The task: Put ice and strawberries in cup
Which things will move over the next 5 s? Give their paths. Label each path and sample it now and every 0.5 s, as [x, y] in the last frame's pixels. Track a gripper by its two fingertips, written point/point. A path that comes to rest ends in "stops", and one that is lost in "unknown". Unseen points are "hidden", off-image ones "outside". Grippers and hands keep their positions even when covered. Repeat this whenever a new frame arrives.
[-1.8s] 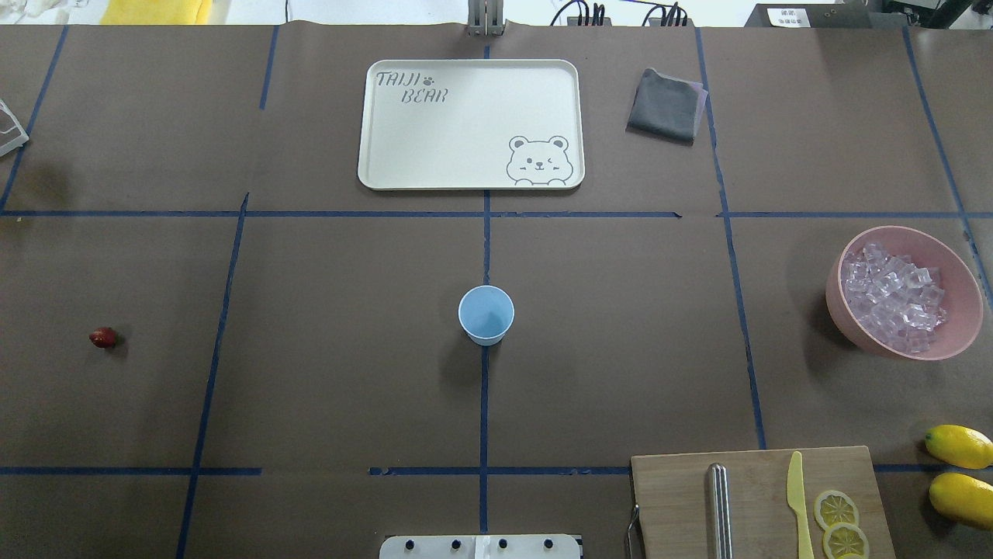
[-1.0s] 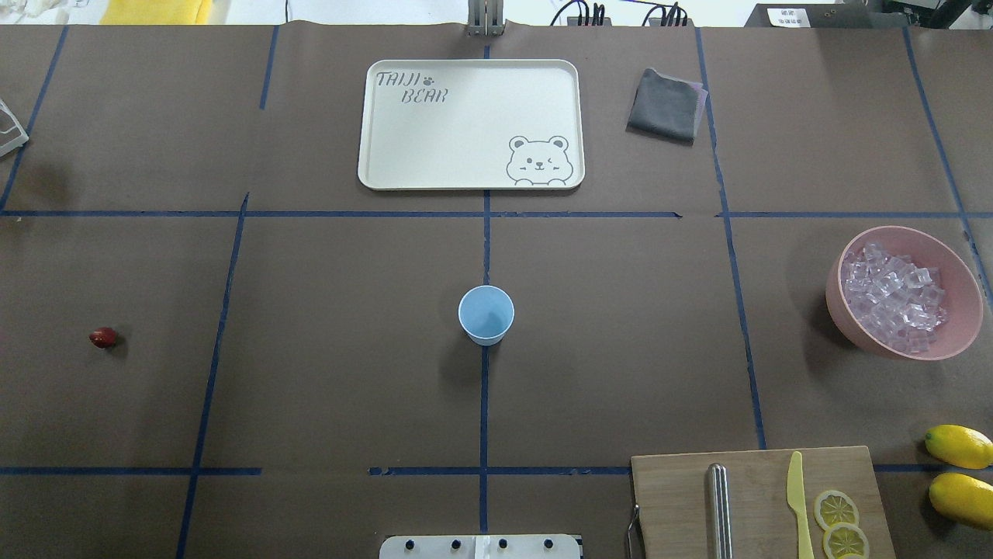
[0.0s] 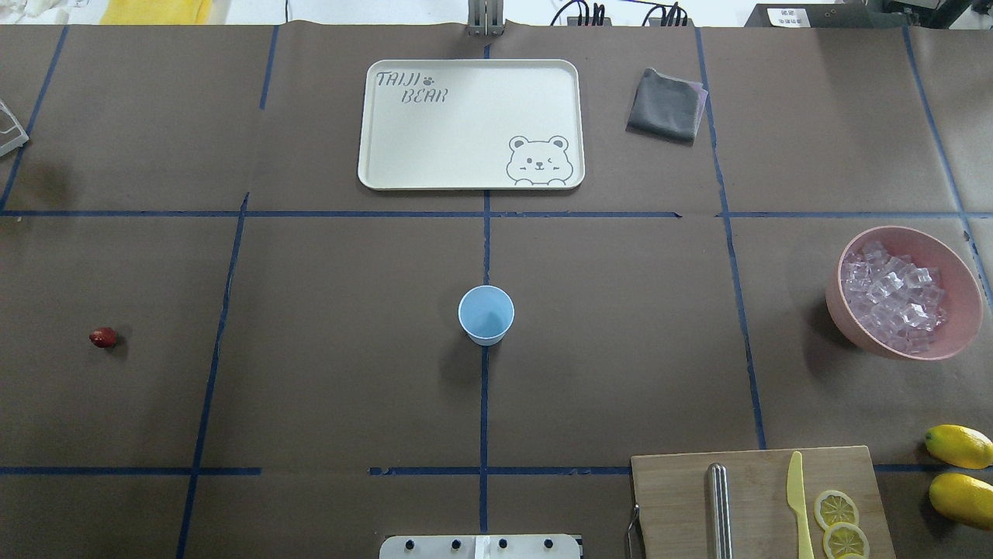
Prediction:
clear ice cube: [911, 315] [911, 315] [911, 315] [911, 315] [911, 315] [911, 315] [911, 315] [911, 315] [889, 289] [860, 254] hidden
black robot gripper: outside outside outside outside [886, 312]/[891, 298] [891, 318]/[895, 303] [897, 321]/[902, 306] [904, 320]/[909, 307] [885, 294]/[890, 282] [858, 260]/[863, 249] [751, 269]/[758, 260]

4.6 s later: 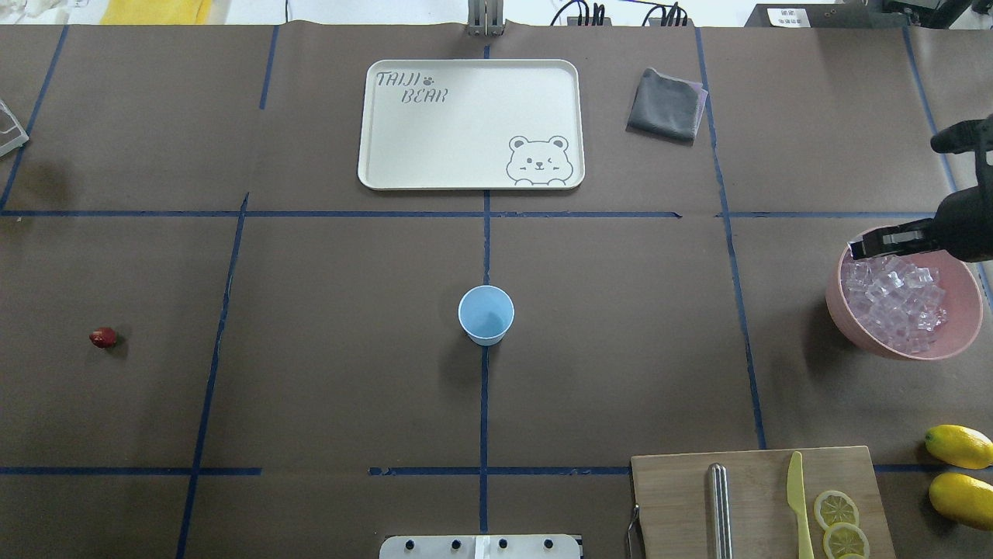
clear ice cube: [855, 248] hidden hidden hidden hidden hidden [484, 321] stops
black robot gripper: [853, 255]/[858, 244] [729, 272]/[737, 263] [606, 289]/[616, 282] [482, 306]/[496, 302] [473, 304]/[492, 299] [471, 300]/[496, 295] [469, 296]/[499, 291] [535, 272]/[556, 266] [689, 252]/[684, 237] [762, 271]/[756, 256] [835, 289]/[827, 276]

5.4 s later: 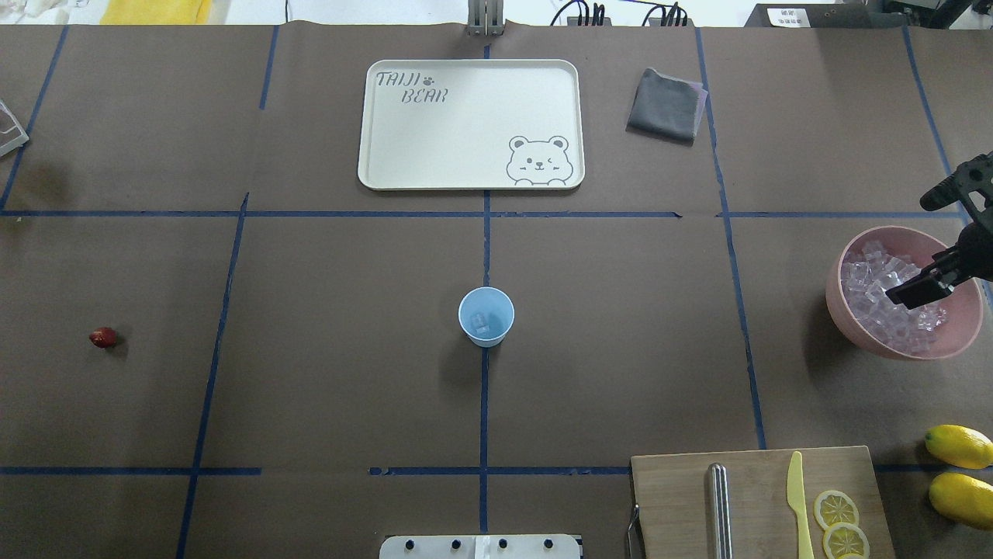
black robot gripper: [897, 304]/[888, 292] [912, 303]/[903, 291] [918, 301]/[908, 288] [913, 296]/[904, 282] [906, 289]/[897, 277] [906, 292]/[897, 278] [914, 296]/[904, 284] stops

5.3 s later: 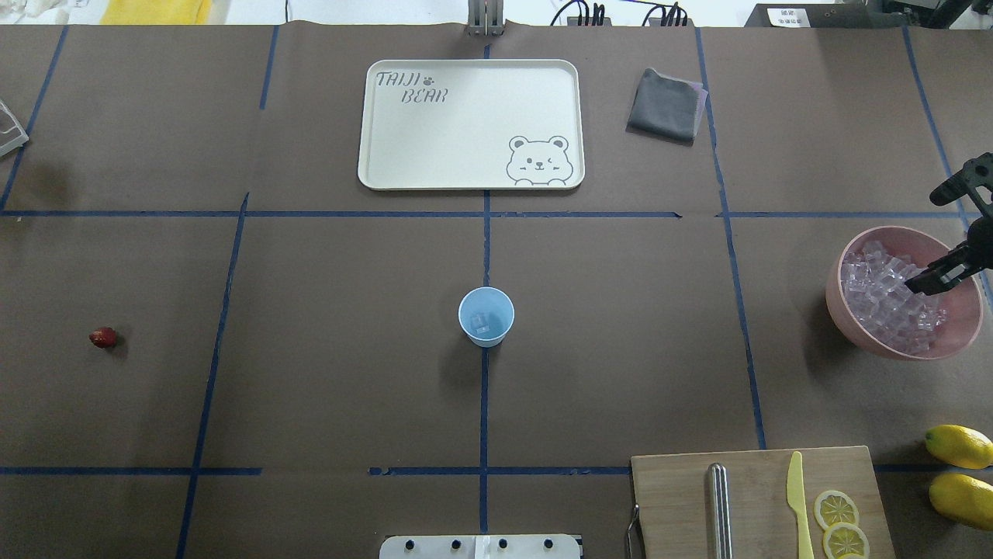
clear ice cube: [912, 281] [914, 278] [924, 260] [909, 221] [702, 221] [500, 279] hidden hidden hidden hidden [492, 320]
black robot gripper: [915, 293]/[906, 283] [918, 288]/[911, 279] [925, 273]/[918, 263] [910, 235]/[902, 224] [702, 231]/[699, 220] [492, 281]/[506, 276] [475, 314]/[489, 310] [477, 318]/[492, 314] [467, 318]/[500, 312] [474, 307]/[503, 300] [518, 283]/[533, 272]

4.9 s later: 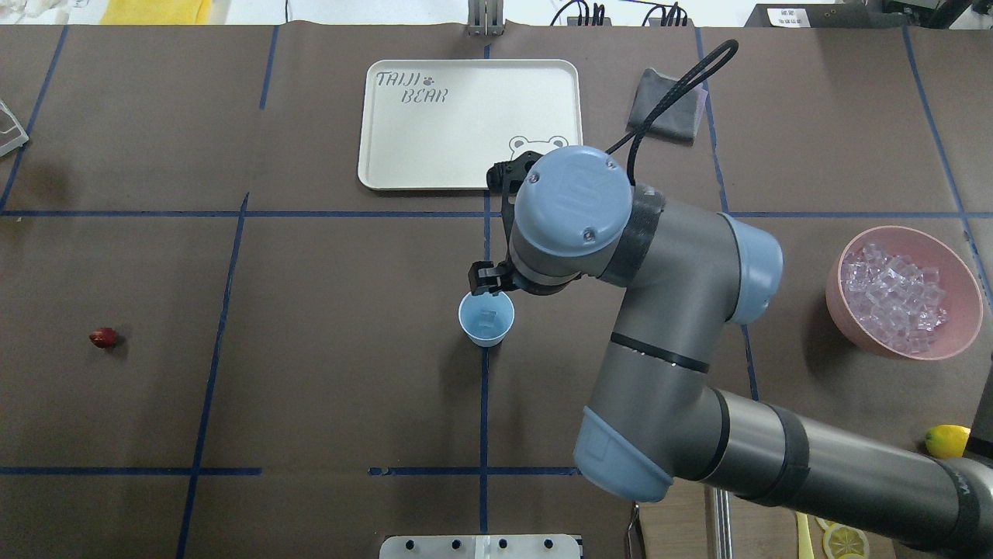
black robot gripper: [487, 295]/[511, 287] [600, 249]/[593, 233] [735, 243]/[726, 229] [784, 250]/[773, 237] [874, 289]/[865, 277] [879, 290]/[869, 278] stops

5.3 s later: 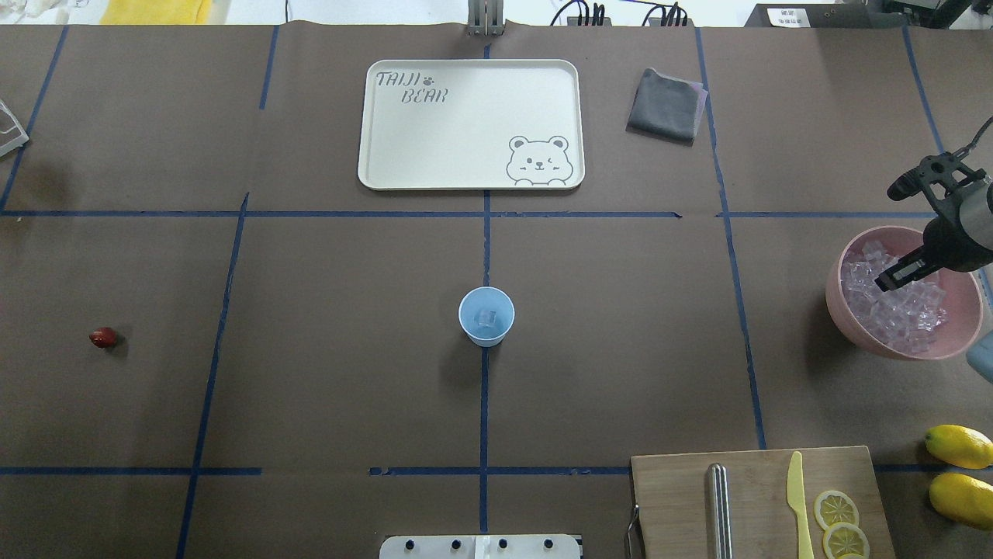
clear ice cube: [884, 279] [897, 261] [834, 240] [737, 233] [577, 269] hidden hidden hidden [487, 328] stops
black robot gripper: [884, 290]/[877, 279] [896, 275]/[889, 264] [834, 253]/[828, 243] [737, 243]/[734, 233] [565, 273]/[576, 265] [524, 297]/[537, 290] [484, 320]/[498, 315] [474, 317]/[498, 312] [484, 287]/[524, 281] [570, 177]/[642, 170] [793, 101]/[857, 80]

